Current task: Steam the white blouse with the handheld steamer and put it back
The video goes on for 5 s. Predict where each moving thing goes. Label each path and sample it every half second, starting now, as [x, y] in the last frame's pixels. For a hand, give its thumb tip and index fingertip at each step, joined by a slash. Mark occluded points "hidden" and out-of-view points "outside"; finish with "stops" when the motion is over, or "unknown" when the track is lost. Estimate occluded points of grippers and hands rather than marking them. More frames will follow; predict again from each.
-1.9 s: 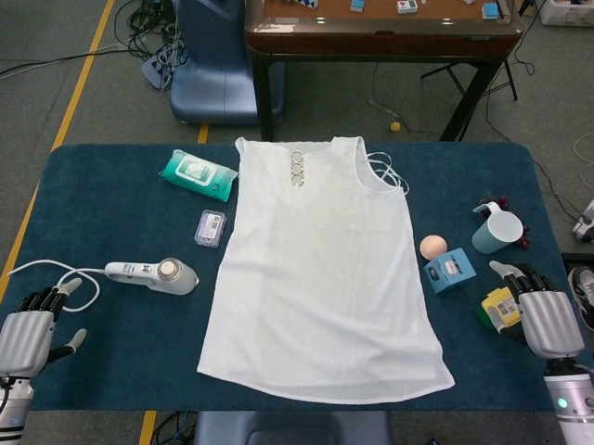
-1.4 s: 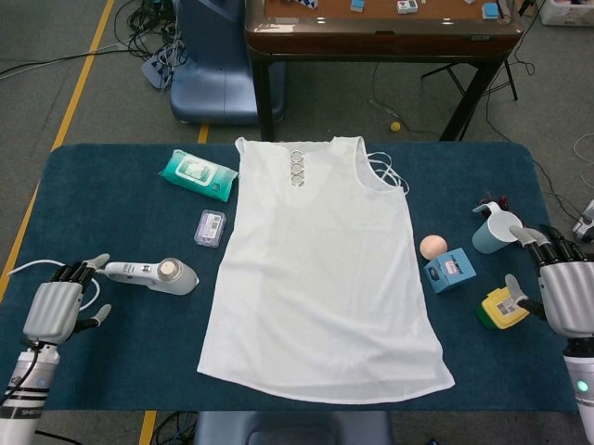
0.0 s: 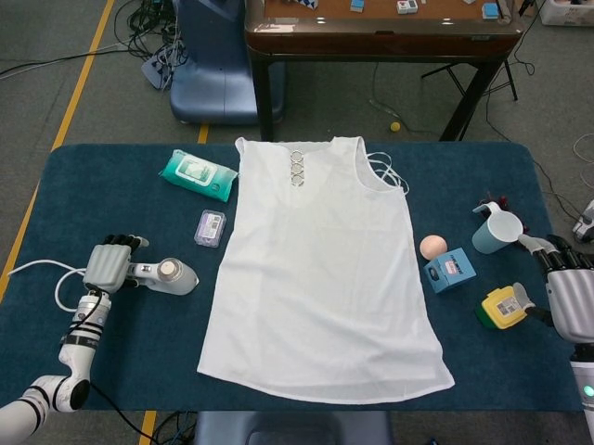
white handheld steamer: [154, 276] [156, 274] [162, 272] [168, 269] [177, 265] [202, 266] [226, 269] [239, 273] [241, 272] [229, 263] [236, 267]
left robot hand: [138, 283]/[148, 243] [146, 278]/[152, 251] [154, 274]/[157, 255] [158, 273]/[159, 252] [166, 270]/[167, 248] [190, 270]/[193, 247] [214, 272]/[219, 249] [228, 275]/[234, 252] [230, 274]/[237, 251] [219, 265]/[226, 243] [226, 269]/[233, 246]
right robot hand: [516, 285]/[519, 237] [518, 286]/[521, 239] [517, 287]/[520, 240] [501, 292]/[501, 245] [445, 305]/[428, 268] [369, 329]/[339, 307] [339, 346]/[309, 328] [337, 355]/[309, 337] [339, 359]/[310, 342] stops

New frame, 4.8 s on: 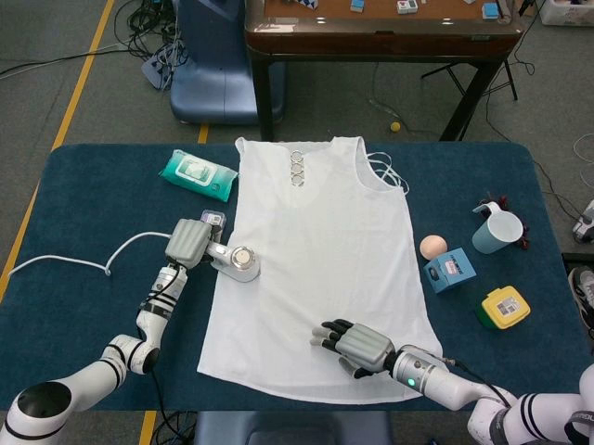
white handheld steamer: [221, 257] [258, 282] [266, 286] [256, 273] [235, 258] [213, 257] [212, 275] [210, 285] [199, 279] [178, 272] [153, 270]
left robot hand: [211, 260]/[218, 236] [248, 284]/[256, 261] [257, 288]/[266, 266] [246, 276]/[254, 254] [226, 262]/[231, 239] [204, 261]/[208, 239] [202, 278]/[209, 255] [200, 289]/[209, 266] [189, 284]/[196, 260] [167, 278]/[171, 253] [142, 276]/[144, 248]
right robot hand: [340, 359]/[311, 342] [340, 362]/[311, 344] [343, 362]/[313, 345] [343, 361]/[314, 343] [346, 361]/[317, 343] [350, 362]/[321, 345] [352, 362]/[323, 344] [353, 361]/[326, 342] [352, 360]/[323, 340] [362, 347]/[333, 318] [395, 319]/[370, 277]

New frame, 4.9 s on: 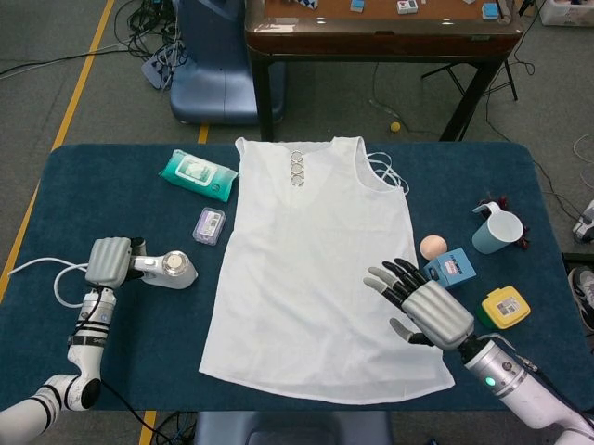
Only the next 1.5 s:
left robot hand: [142, 275]/[142, 250] [143, 281]/[150, 240] [141, 286]/[139, 228] [112, 297]/[92, 236]
right robot hand: [391, 321]/[365, 280] [414, 311]/[391, 267] [432, 303]/[413, 257] [458, 298]/[446, 250]

